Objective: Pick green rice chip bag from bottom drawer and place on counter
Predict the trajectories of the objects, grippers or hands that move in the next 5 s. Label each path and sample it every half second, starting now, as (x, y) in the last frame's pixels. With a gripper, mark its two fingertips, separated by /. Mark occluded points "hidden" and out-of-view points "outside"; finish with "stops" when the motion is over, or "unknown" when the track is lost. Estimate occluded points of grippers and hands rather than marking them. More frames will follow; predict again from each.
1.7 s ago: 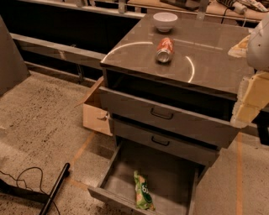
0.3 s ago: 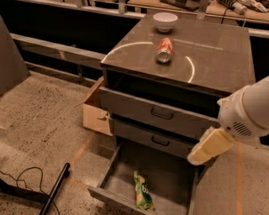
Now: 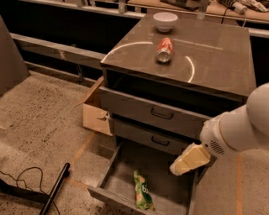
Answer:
robot gripper with yellow fingers: (173, 171)/(184, 152) (159, 168)/(170, 151) (154, 173)/(165, 158) (155, 185)/(164, 173) (157, 194)/(165, 186) (154, 185)/(161, 181) (149, 183)/(155, 179) (143, 184)/(149, 180) (139, 186)/(146, 183) (136, 188)/(143, 183) (133, 190)/(141, 180)

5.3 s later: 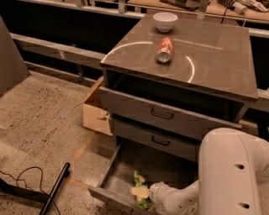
green rice chip bag: (143, 191) (143, 191) (143, 191) (142, 191) (140, 191) (138, 190) (135, 189) (137, 187) (139, 184) (142, 178) (144, 170)
robot gripper with yellow fingers: (131, 191)/(140, 178) (128, 192)/(140, 178) (126, 193)/(140, 178) (126, 192)/(139, 178) (129, 190)/(137, 178) (131, 189)/(135, 179) (130, 188)/(133, 179) (133, 186)/(136, 178) (135, 184)/(139, 178) (139, 177)/(143, 172) (141, 170)/(146, 165)

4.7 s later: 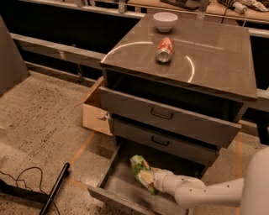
green rice chip bag: (144, 174) (144, 169) (147, 164) (151, 159) (154, 148) (158, 132) (160, 125) (161, 117) (166, 98) (171, 82) (177, 71)
robot gripper with yellow fingers: (140, 173)/(145, 169) (142, 168)/(146, 163) (145, 164)/(149, 158) (149, 160)/(154, 154) (153, 149)/(158, 142) (159, 135)/(164, 126) (161, 129)/(167, 119) (162, 121)/(168, 110) (167, 102)/(173, 91) (172, 86)/(179, 75) (177, 75)/(184, 63)

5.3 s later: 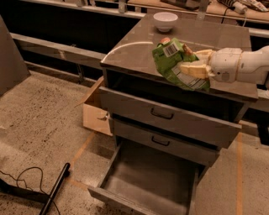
green rice chip bag: (180, 66) (186, 62) (192, 58) (196, 55) (195, 56) (194, 58) (193, 58) (194, 59) (196, 59) (202, 58) (205, 56)
robot gripper with yellow fingers: (180, 68)/(187, 56) (186, 61)/(194, 50) (192, 55)/(200, 45) (196, 51)/(204, 42) (196, 52)/(204, 45) (196, 54)/(203, 49) (197, 56)/(205, 52) (199, 58)/(208, 52) (203, 59)/(215, 51) (208, 59)/(221, 49) (209, 58)/(226, 46)

